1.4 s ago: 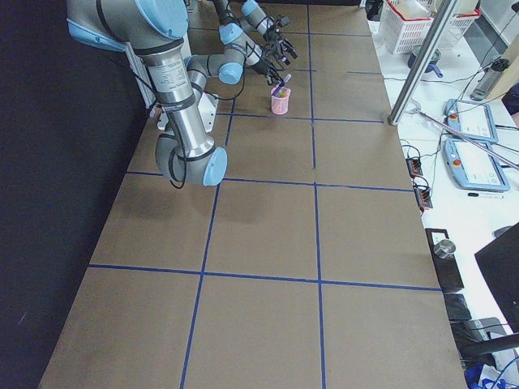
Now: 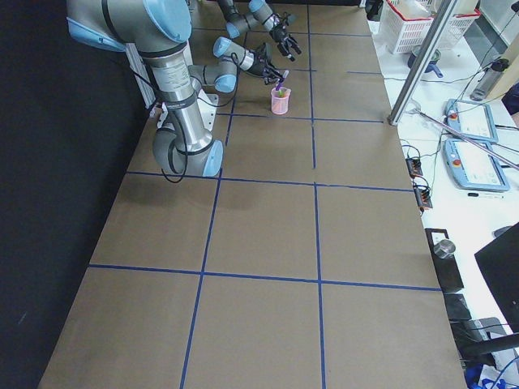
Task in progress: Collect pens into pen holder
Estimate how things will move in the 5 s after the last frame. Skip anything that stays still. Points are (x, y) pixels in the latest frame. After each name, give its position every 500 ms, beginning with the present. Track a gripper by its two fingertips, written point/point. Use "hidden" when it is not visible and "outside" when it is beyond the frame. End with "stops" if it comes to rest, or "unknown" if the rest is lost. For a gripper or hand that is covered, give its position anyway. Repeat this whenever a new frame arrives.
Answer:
purple pen: (281, 82) (281, 90) (281, 98) hidden hidden hidden (281, 99) stops
robot's left gripper: (300, 56)/(294, 62) (300, 56)/(294, 62) (300, 56)/(294, 62) (302, 53)/(296, 61) (307, 35)/(299, 45) (308, 13)/(301, 23) (303, 2)/(298, 10) outside/(294, 4) outside/(286, 4) stops
robot's right gripper: (283, 78)/(283, 81) (284, 80)/(284, 83) (283, 74)/(284, 86) (287, 73)/(288, 90) (300, 94)/(301, 111) (310, 126)/(313, 144) (312, 174)/(317, 195) (304, 223)/(311, 248) (295, 245)/(305, 271) (290, 249)/(299, 277) (287, 252)/(296, 279)

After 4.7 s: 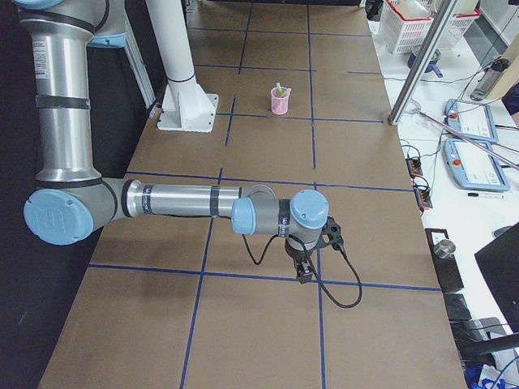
robot's right gripper: (288, 250)/(298, 278) (286, 251)/(295, 279) (282, 254)/(290, 282) (280, 255)/(288, 283) (281, 253)/(290, 281) (282, 243)/(291, 271) (281, 240)/(290, 267) stops

